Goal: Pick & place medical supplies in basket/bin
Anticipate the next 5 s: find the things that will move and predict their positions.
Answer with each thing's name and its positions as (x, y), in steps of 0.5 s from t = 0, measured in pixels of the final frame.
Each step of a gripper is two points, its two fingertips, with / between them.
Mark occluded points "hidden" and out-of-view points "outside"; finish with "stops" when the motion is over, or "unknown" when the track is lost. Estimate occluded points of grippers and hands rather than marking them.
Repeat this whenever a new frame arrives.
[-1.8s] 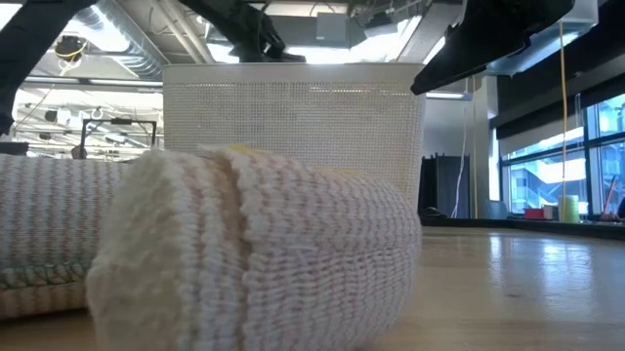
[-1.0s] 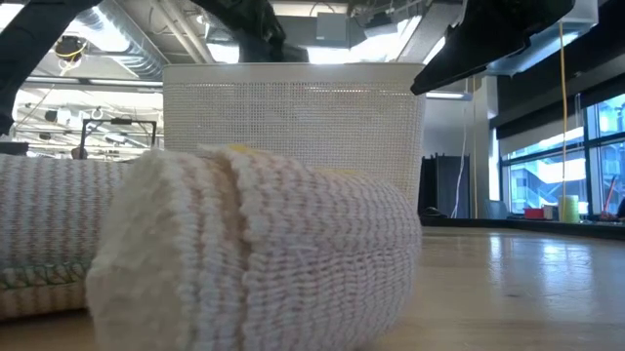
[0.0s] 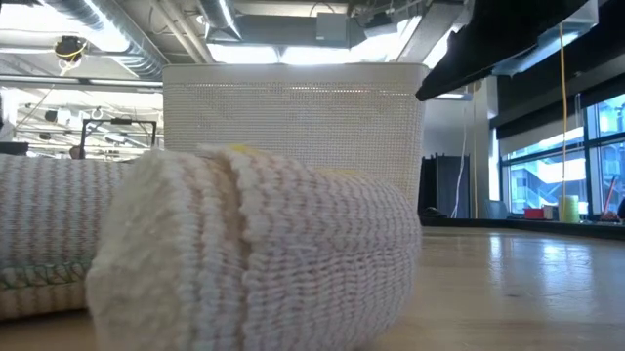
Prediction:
robot's left gripper: outside (189, 30)/outside (158, 127)/(164, 72) (115, 214)/(88, 224) (117, 214)/(97, 221) (124, 214)/(112, 223) (117, 212)/(95, 217) (232, 4)/outside (257, 40)/(261, 38) (254, 106)/(253, 106) (240, 155)/(238, 155)
robot's right gripper: (424, 88)/(417, 97) (439, 86)/(425, 102) (458, 75)/(440, 98) (490, 42)/(458, 79) (492, 38)/(462, 77) (492, 49)/(462, 84) (493, 60)/(460, 91) (491, 52)/(457, 86) (447, 47)/(420, 72) (446, 74)/(430, 98) (442, 75)/(427, 97)

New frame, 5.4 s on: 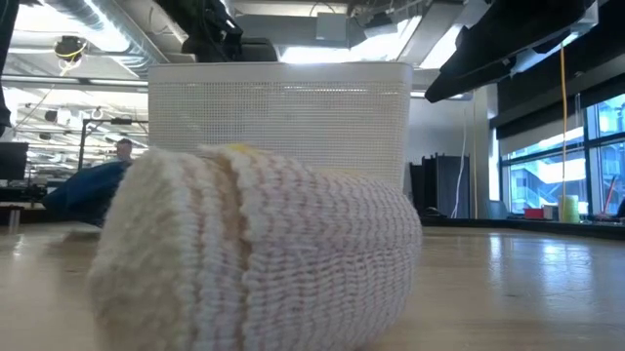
bandage roll with yellow stitching: (252, 253) (252, 253) (252, 253) (252, 253) (252, 253) (252, 253) (241, 256) (185, 266) (153, 200) (191, 71) (279, 3)
robot's left gripper: (232, 171)/(229, 171) (228, 172)/(224, 174) (248, 118)/(247, 114) (291, 22)/outside outside (335, 23)/outside (260, 205)/(258, 179) (150, 318)/(60, 336) (134, 283)/(104, 280) (243, 22)/(241, 18) (262, 28)/(262, 28)
robot's right gripper: (443, 77)/(428, 97) (444, 77)/(428, 98) (446, 82)/(430, 101) (449, 86)/(432, 103) (447, 91)/(432, 108) (456, 167)/(440, 164) (457, 166)/(440, 163) (457, 167)/(440, 164) (457, 167)/(440, 164) (458, 168)/(440, 163) (451, 167)/(435, 163)

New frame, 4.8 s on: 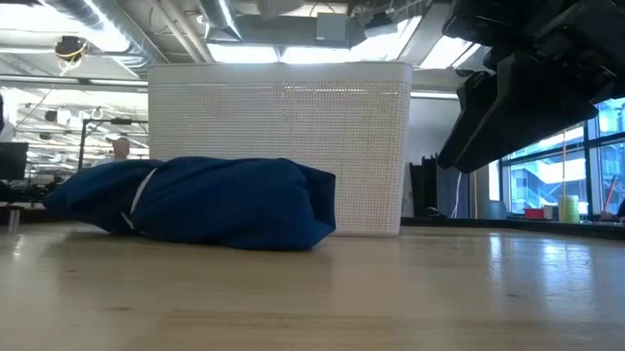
white mesh basket: (278, 149) (278, 149) (278, 149) (278, 149) (278, 149) (278, 149) (282, 149) (286, 149) (289, 149) (294, 149) (297, 148)
robot's left gripper: outside (241, 100)/(241, 100) (235, 147)/(235, 147) (237, 150)/(235, 151) (246, 52)/(246, 47) (186, 25)/(185, 19) (169, 65)/(168, 61) (173, 68)/(171, 63) (174, 59)/(172, 55) (174, 102)/(175, 100) (176, 110)/(176, 107)
robot's right gripper: (457, 167)/(439, 163) (449, 167)/(435, 164) (437, 168)/(428, 165) (437, 169)/(428, 166) (447, 113)/(435, 121) (497, 13)/(462, 51) (491, 39)/(460, 68) (487, 45)/(459, 72) (490, 40)/(460, 69) (490, 43)/(461, 73) (476, 65)/(456, 87)

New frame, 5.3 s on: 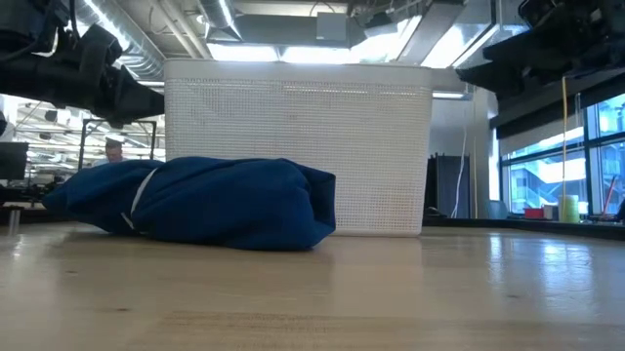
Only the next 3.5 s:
robot's right gripper: (478, 57)/(457, 78) (488, 43)/(466, 66) (482, 96)/(471, 111) (507, 75)/(485, 95) stops

